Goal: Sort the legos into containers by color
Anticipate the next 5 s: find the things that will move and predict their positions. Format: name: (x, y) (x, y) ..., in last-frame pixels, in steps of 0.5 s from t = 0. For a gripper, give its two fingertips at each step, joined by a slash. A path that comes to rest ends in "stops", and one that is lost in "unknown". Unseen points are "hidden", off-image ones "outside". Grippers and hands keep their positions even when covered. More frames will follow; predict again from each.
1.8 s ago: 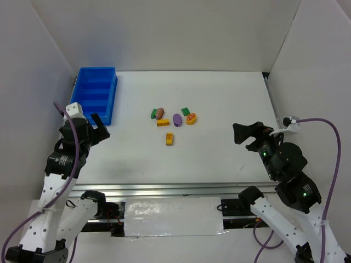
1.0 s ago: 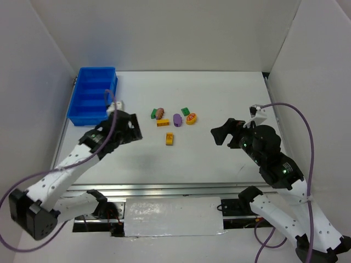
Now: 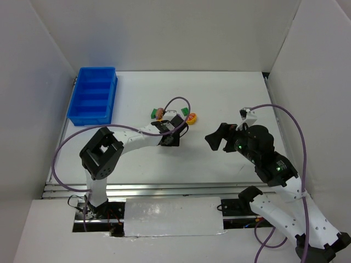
yellow sloped lego brick: hidden (168, 137) (168, 137) (171, 134) (178, 131) (178, 140) (177, 142) (177, 142) (177, 141) (177, 142) (173, 138)
robot's left gripper: (158, 141)/(173, 142) (159, 138)/(171, 138) (163, 137)/(172, 137) (164, 136)/(172, 136) (176, 122)/(181, 124) (176, 140)/(175, 146) (176, 141)/(175, 147) (175, 140)/(175, 146) (176, 140)/(175, 146) (176, 139)/(175, 145) (171, 136)/(170, 142)
robot's right gripper: (205, 135)/(222, 135) (205, 136)/(221, 135) (204, 136)/(220, 136) (203, 137)/(219, 136) (199, 138)/(211, 133) (194, 144)/(195, 133) (181, 148)/(181, 139) (178, 143)/(178, 138) (176, 142)/(177, 137) (178, 142)/(178, 137) (183, 143)/(183, 137)

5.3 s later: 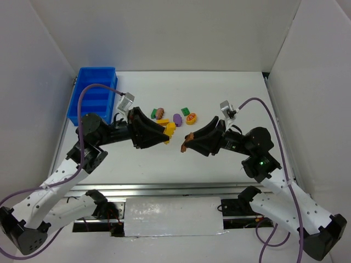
yellow sloped lego brick: (169, 133) (132, 82) (100, 81) hidden hidden (108, 80) stops
brown flat lego plate: (187, 142) (196, 141) (197, 144) (195, 148) (195, 149) (194, 149) (190, 140) (187, 140) (181, 143) stops
robot's left gripper: (168, 130)/(169, 136) (127, 84)/(135, 82) (95, 77)/(100, 72) (92, 75)/(96, 70) (98, 74)/(102, 68) (96, 79)/(103, 68) (78, 46)/(89, 33) (153, 117)/(157, 125) (176, 145)/(176, 158) (181, 142)/(181, 150) (182, 142)/(183, 152)
robot's right gripper: (185, 142)/(185, 136) (192, 139)/(195, 133) (193, 142)/(196, 137) (191, 146)/(194, 142) (191, 148)/(193, 143) (189, 147)/(192, 143) (186, 138)/(190, 136) (185, 137)/(185, 132) (178, 142)/(177, 137) stops

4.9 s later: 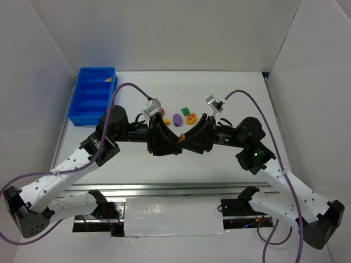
brown flat lego plate: (180, 144) (180, 142) (180, 137) (155, 98) hidden hidden hidden (99, 91) stops
robot's left gripper: (182, 143)/(182, 151) (182, 144)/(183, 153) (182, 145)/(183, 151) (160, 108)/(166, 110) (97, 82)/(102, 76) (93, 86)/(96, 80) (96, 91)/(99, 84) (96, 91)/(100, 81) (80, 70)/(89, 54) (140, 112)/(158, 108) (154, 115)/(172, 115)
robot's right gripper: (176, 143)/(176, 138) (176, 139)/(177, 134) (176, 144)/(177, 132) (201, 124)/(209, 115) (194, 131)/(205, 125) (188, 137)/(198, 129) (185, 141)/(194, 133) (185, 141)/(194, 133) (183, 136)/(195, 132) (203, 124)/(219, 127) (205, 129)/(221, 131)

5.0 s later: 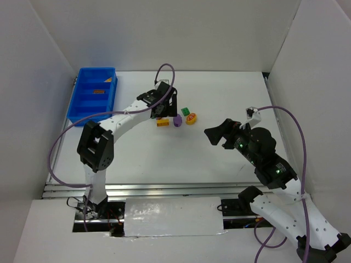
long yellow lego brick: (163, 123) (163, 124) (162, 124) (161, 125) hidden hidden hidden hidden (95, 79) stops
robot's left gripper: (154, 114)/(172, 114) (155, 121)/(172, 119) (152, 124)/(169, 122) (154, 125)/(167, 122) (147, 118)/(161, 116) (88, 78)/(101, 71) (90, 77)/(102, 73) (87, 76)/(103, 71) (73, 62)/(89, 52) (78, 87)/(95, 75) (96, 121)/(115, 116)
robot's right gripper: (205, 129)/(221, 131) (203, 131)/(219, 132) (201, 133)/(216, 134) (200, 133)/(214, 134) (200, 134)/(214, 134) (198, 134)/(211, 134) (189, 139)/(201, 137) (187, 139)/(199, 138) (186, 127)/(200, 129) (189, 108)/(205, 113) (191, 120)/(201, 122)

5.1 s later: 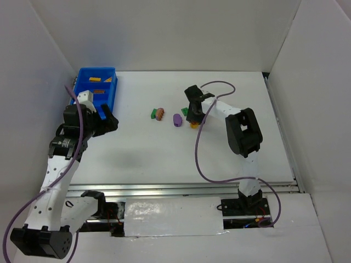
rounded yellow lego with orange pattern: (195, 123) (195, 134) (168, 139) (146, 135) (139, 134) (138, 134) (134, 113) (94, 82) (92, 80) (94, 81) (96, 81)
robot's left gripper: (99, 126)/(118, 120) (115, 127)/(131, 124) (139, 128)/(148, 126) (135, 131)/(145, 127) (136, 132)/(143, 130) (138, 132)/(143, 130) (127, 111)/(134, 108) (86, 81)/(91, 75) (86, 81)/(90, 75) (88, 82)/(92, 76) (90, 82)/(94, 76)
robot's right gripper: (192, 121)/(200, 123) (192, 131)/(200, 132) (165, 143)/(170, 136) (143, 139)/(149, 130) (140, 137)/(147, 128) (139, 138)/(146, 129) (155, 140)/(171, 126) (177, 142)/(194, 132) (177, 148)/(193, 139) stops

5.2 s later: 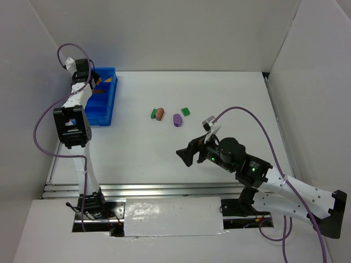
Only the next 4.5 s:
rounded yellow lego with orange pattern: (97, 81) (99, 80) (100, 79) (101, 79) (101, 77) (100, 71) (99, 66) (96, 64) (95, 61) (98, 69)
robot's left gripper: (91, 81)/(95, 76) (92, 81)/(96, 75) (93, 80)/(97, 75) (94, 80)/(98, 74) (95, 77)/(100, 72) (93, 67)/(98, 61) (93, 68)/(97, 62) (88, 65)/(93, 59) (85, 61)/(89, 55) (91, 71)/(95, 66)
robot's right gripper: (177, 150)/(192, 140) (176, 150)/(191, 140) (176, 151)/(191, 140) (176, 151)/(191, 141) (176, 151)/(190, 141) (176, 152)/(190, 141) (195, 98)/(213, 100) (196, 77)/(209, 83) (206, 70)/(216, 77) (206, 60)/(216, 66)

